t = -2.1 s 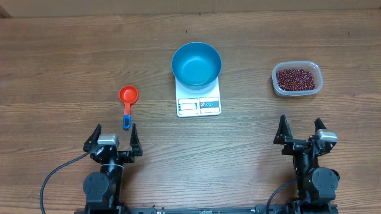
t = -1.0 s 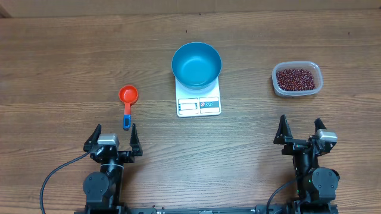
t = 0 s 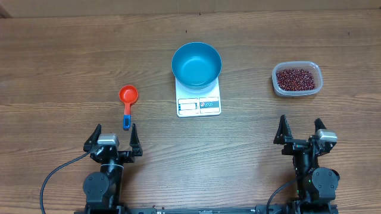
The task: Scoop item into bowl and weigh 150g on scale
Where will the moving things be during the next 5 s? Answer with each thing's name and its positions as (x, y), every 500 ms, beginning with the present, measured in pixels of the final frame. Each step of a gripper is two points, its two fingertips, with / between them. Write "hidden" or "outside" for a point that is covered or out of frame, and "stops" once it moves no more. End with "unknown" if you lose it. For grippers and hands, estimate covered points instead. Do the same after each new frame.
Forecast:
robot's left gripper: (102, 125)/(134, 125) (102, 125)/(134, 125) (102, 125)/(134, 125) (102, 125)/(134, 125) (100, 125)/(133, 126) (94, 128)/(129, 129) (92, 113)/(128, 116) (96, 102)/(130, 105) (94, 93)/(127, 95) (88, 89)/(120, 91) (93, 88)/(123, 90)

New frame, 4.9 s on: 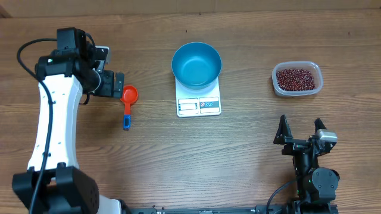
robot's left gripper: (92, 87)/(122, 89) (95, 90)/(124, 92) (101, 96)/(128, 97) (104, 99)/(130, 100) (104, 97)/(130, 98) (104, 97)/(130, 98) (104, 97)/(130, 98) (104, 97)/(130, 98) (103, 93)/(130, 95) stops

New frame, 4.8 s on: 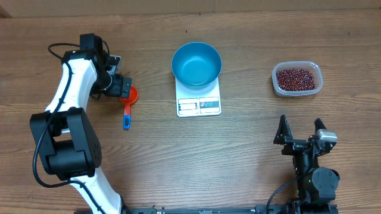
red scoop with blue handle: (128, 105) (128, 105) (125, 105) (123, 106) (120, 107) (121, 111) (126, 96) (156, 110) (180, 121) (183, 118) (186, 115)
robot's left gripper: (102, 91)/(128, 94) (101, 91)/(127, 94) (104, 96)/(129, 100) (107, 98)/(125, 100) (116, 98)/(116, 99) (116, 103)/(116, 103) (120, 85)/(120, 85) (149, 97)/(149, 97) (176, 108)/(176, 108) (179, 101)/(180, 101) (179, 101)/(179, 101)

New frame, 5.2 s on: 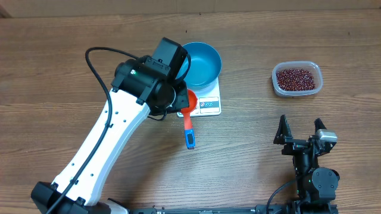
red scoop with blue handle: (188, 114) (189, 115) (190, 112) (189, 108) (189, 107) (199, 106) (213, 105) (228, 104) (234, 107) (234, 107) (240, 104)
robot's left gripper: (177, 105)/(177, 105) (175, 110)/(176, 110) (175, 110)/(175, 110) (173, 105)/(173, 105) (171, 107)/(171, 107) (175, 114)/(175, 114) (199, 108)/(199, 108) (216, 109)/(216, 108) (219, 111)/(219, 110) (211, 125)/(227, 97) (188, 127)/(212, 107)
robot's right gripper: (284, 117)/(315, 120) (276, 118)/(304, 118) (259, 125)/(278, 122) (245, 109)/(260, 102) (240, 110)/(246, 109) (243, 104)/(243, 112) (242, 106)/(242, 115) (242, 106)/(242, 114) (242, 110)/(242, 112) stops

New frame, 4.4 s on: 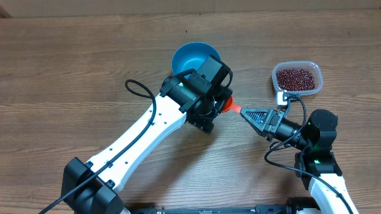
red scoop with blue handle: (233, 108) (239, 105) (244, 102) (249, 99) (249, 99) (249, 100) (249, 101) (256, 96) (262, 90) (288, 85) (313, 80)
robot's left gripper: (213, 123)/(226, 98) (192, 129)/(213, 105) (175, 114)/(206, 109) (170, 105)/(201, 110) (170, 105)/(201, 110) (170, 104)/(201, 110) (170, 104)/(201, 110) (170, 104)/(201, 110) (170, 104)/(201, 110) (172, 101)/(203, 107) (189, 99)/(189, 99)
robot's right gripper: (242, 112)/(242, 112) (242, 113)/(242, 113) (245, 112)/(245, 112) (255, 103)/(255, 103) (255, 105)/(255, 105) (255, 105)/(255, 105) (255, 105)/(255, 105) (256, 104)/(256, 104) (267, 95)/(267, 95) (306, 88)/(306, 88) (313, 85)/(313, 85)

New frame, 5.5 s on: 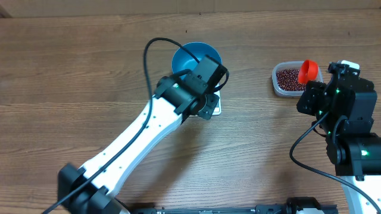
red scoop with blue handle: (310, 79) (308, 80) (308, 80) (308, 81) (307, 82) (307, 81) (304, 81) (302, 80) stops
robot's left gripper: (201, 101)/(201, 101) (205, 101)/(205, 101) (205, 105)/(205, 105) (210, 105)/(210, 105) (210, 106)/(210, 106) (203, 106)/(204, 106) stops
robot's right gripper: (310, 85)/(310, 85) (307, 86)/(307, 86) (308, 86)/(308, 86) (307, 86)/(307, 86) (307, 87)/(307, 87) (307, 87)/(307, 87) (305, 87)/(305, 87) (302, 85)/(302, 85) stops

